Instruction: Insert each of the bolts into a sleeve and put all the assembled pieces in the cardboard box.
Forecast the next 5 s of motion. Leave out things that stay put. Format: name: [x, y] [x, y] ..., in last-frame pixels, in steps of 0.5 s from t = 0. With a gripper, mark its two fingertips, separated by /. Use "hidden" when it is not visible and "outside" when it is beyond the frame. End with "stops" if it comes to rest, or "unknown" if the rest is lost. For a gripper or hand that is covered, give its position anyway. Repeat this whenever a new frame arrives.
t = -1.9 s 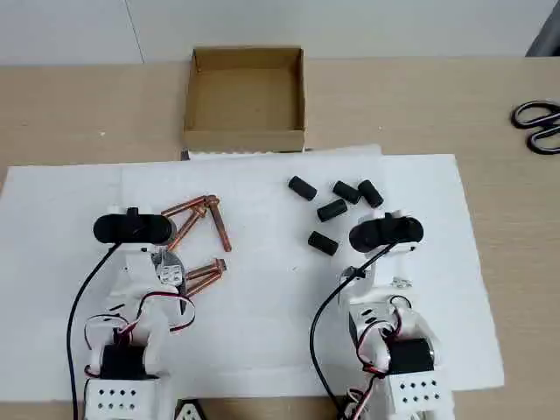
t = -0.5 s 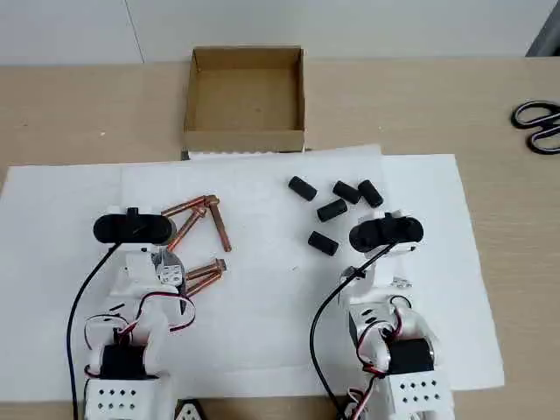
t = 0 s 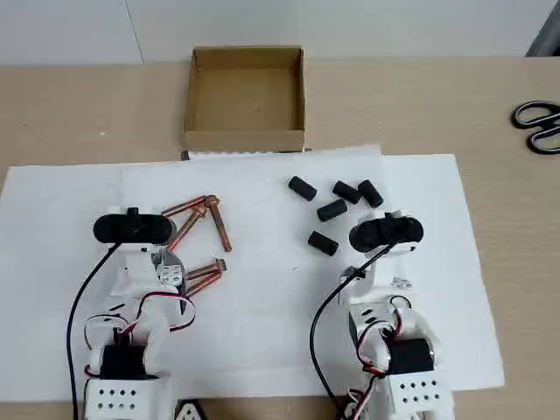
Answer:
left gripper: [156, 245]/[163, 245] [156, 245]/[163, 245] [156, 245]/[163, 245] [156, 245]/[163, 245] [156, 245]/[163, 245] [163, 245]/[170, 245] [166, 239]/[173, 240] [167, 232]/[176, 233] [173, 224]/[182, 225] [176, 225]/[185, 227] [159, 222]/[168, 222]
right gripper: [357, 266]/[364, 264] [357, 266]/[364, 264] [359, 263]/[366, 262] [365, 256]/[372, 255] [390, 235]/[397, 236] [396, 237]/[404, 239] [378, 228]/[385, 227] [354, 214]/[361, 210] [322, 208]/[331, 199] [317, 199]/[328, 184] [306, 181]/[321, 164]

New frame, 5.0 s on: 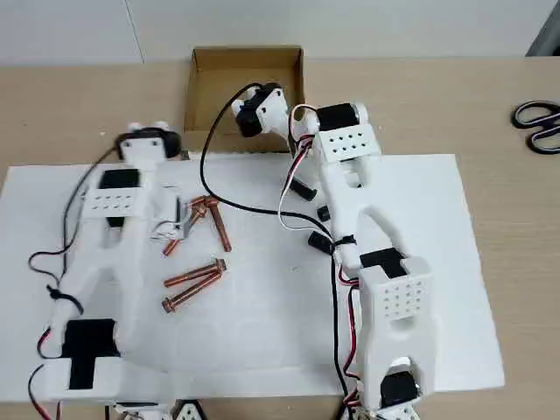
black sleeve: [303, 188] [303, 188] hidden hidden [314, 181] [333, 186] [360, 197] [398, 230] [435, 268] [440, 280] [440, 280]
left gripper: [159, 222]/[168, 222] [142, 224]/[150, 222] [142, 224]/[150, 222] [142, 224]/[150, 222] [142, 226]/[151, 224] [143, 227]/[152, 226] [148, 221]/[157, 221] [165, 187]/[175, 188] [179, 215]/[194, 221] [179, 213]/[200, 223] [178, 222]/[200, 234]
right gripper: [306, 181]/[321, 164] [299, 195]/[314, 174] [299, 197]/[312, 179] [301, 194]/[310, 181] [308, 188]/[317, 176] [327, 190]/[339, 181] [352, 199]/[368, 194] [390, 229]/[407, 229] [427, 265]/[444, 270] [431, 277]/[449, 282] [431, 277]/[449, 282]

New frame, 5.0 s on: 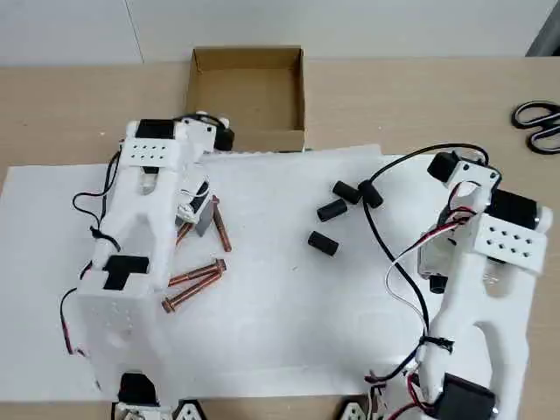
black sleeve: [440, 280] [440, 281] [440, 281] [438, 281] [430, 280] [436, 266] hidden hidden [305, 258] [273, 253] [270, 255]
copper bolt: [185, 230] [185, 230] [186, 231] [188, 226] [185, 199] [180, 190] [160, 184] [151, 197] [160, 218] [190, 223] [223, 220]
left gripper: [178, 222]/[200, 234] [178, 219]/[200, 229] [182, 220]/[199, 228] [186, 216]/[196, 222] [182, 189]/[194, 193] [174, 180]/[187, 181] [151, 175]/[169, 173] [139, 188]/[157, 184] [146, 208]/[162, 203] [177, 212]/[192, 209] [209, 209]/[223, 206]
right gripper: [431, 277]/[449, 282] [431, 278]/[449, 282] [431, 279]/[449, 283] [430, 279]/[447, 283] [421, 277]/[440, 281] [425, 263]/[447, 266] [398, 260]/[422, 256] [347, 263]/[368, 252] [295, 261]/[315, 246] [261, 254]/[283, 238] [258, 256]/[280, 240]

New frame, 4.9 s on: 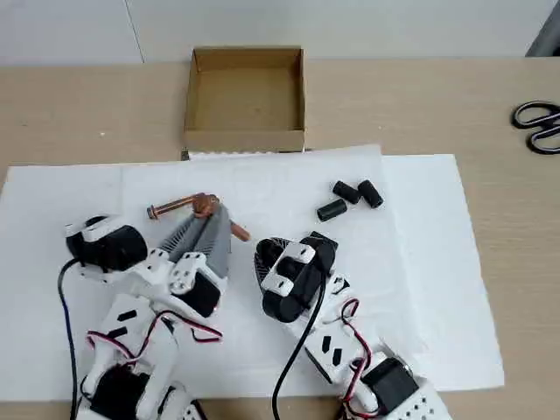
black sleeve: [270, 255] [270, 256] [264, 259] [267, 262] [265, 262] [265, 262] [277, 250] [296, 235] [317, 221] [321, 177] [298, 100]
copper bolt: [220, 219] [235, 225] [241, 233] [256, 256] [261, 258] [264, 261] [277, 250] [296, 235] [317, 220] [321, 175] [299, 100]
left gripper: [207, 208]/[220, 205] [221, 213]/[235, 210] [230, 219]/[242, 215] [242, 245]/[256, 243] [245, 249]/[259, 250] [214, 240]/[264, 253] [188, 224]/[220, 229] [176, 230]/[195, 231] [166, 241]/[179, 242] [160, 248]/[169, 249] [160, 248]/[169, 249]
right gripper: [258, 255]/[280, 240] [258, 257]/[280, 241] [251, 260]/[273, 242] [255, 262]/[276, 245] [253, 261]/[274, 245] [253, 260]/[272, 244] [263, 250]/[284, 233] [283, 236]/[304, 222] [303, 222]/[325, 211] [309, 180]/[330, 171] [288, 106]/[307, 99]

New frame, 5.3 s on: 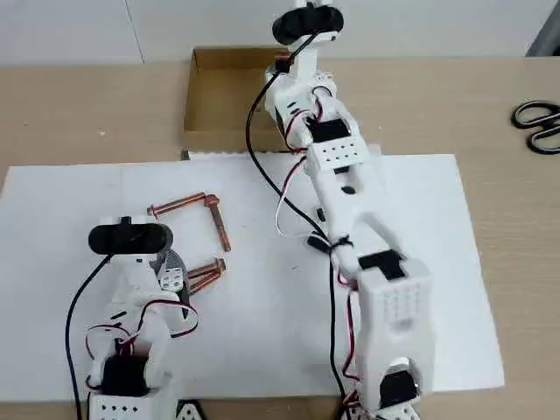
black sleeve: [283, 67] [277, 74] hidden [289, 89] stops
copper bolt: [283, 67] [278, 74] hidden [289, 93] stops
right gripper: [273, 73]/[292, 66] [269, 81]/[289, 75] [277, 92]/[296, 89] [282, 113]/[304, 110] [292, 151]/[312, 145] [302, 189]/[320, 179] [311, 224]/[328, 211] [316, 241]/[333, 223] [317, 244]/[333, 224] [318, 251]/[331, 231] [318, 250]/[328, 234]

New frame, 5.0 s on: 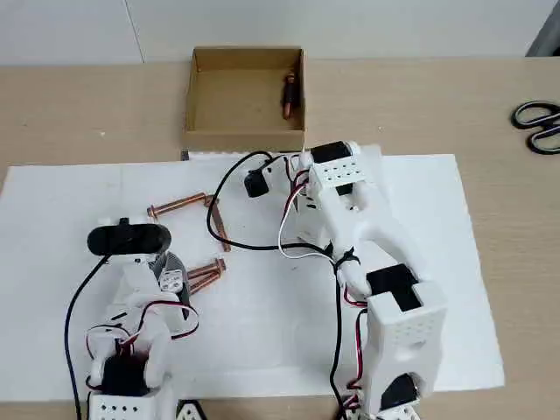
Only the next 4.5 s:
black sleeve: [323, 243] [325, 241] [354, 250] [384, 258] hidden hidden hidden hidden hidden hidden
left gripper: [159, 250]/[168, 251] [159, 250]/[168, 251] [153, 234]/[164, 234] [148, 218]/[159, 216] [161, 204]/[176, 200] [187, 193]/[206, 186] [198, 202]/[222, 194] [205, 213]/[227, 206] [198, 212]/[217, 204] [200, 211]/[213, 206]
right gripper: [318, 250]/[328, 234] [320, 249]/[329, 234] [349, 256]/[359, 243] [379, 264]/[390, 251] [395, 274]/[407, 262] [403, 285]/[417, 275] stops

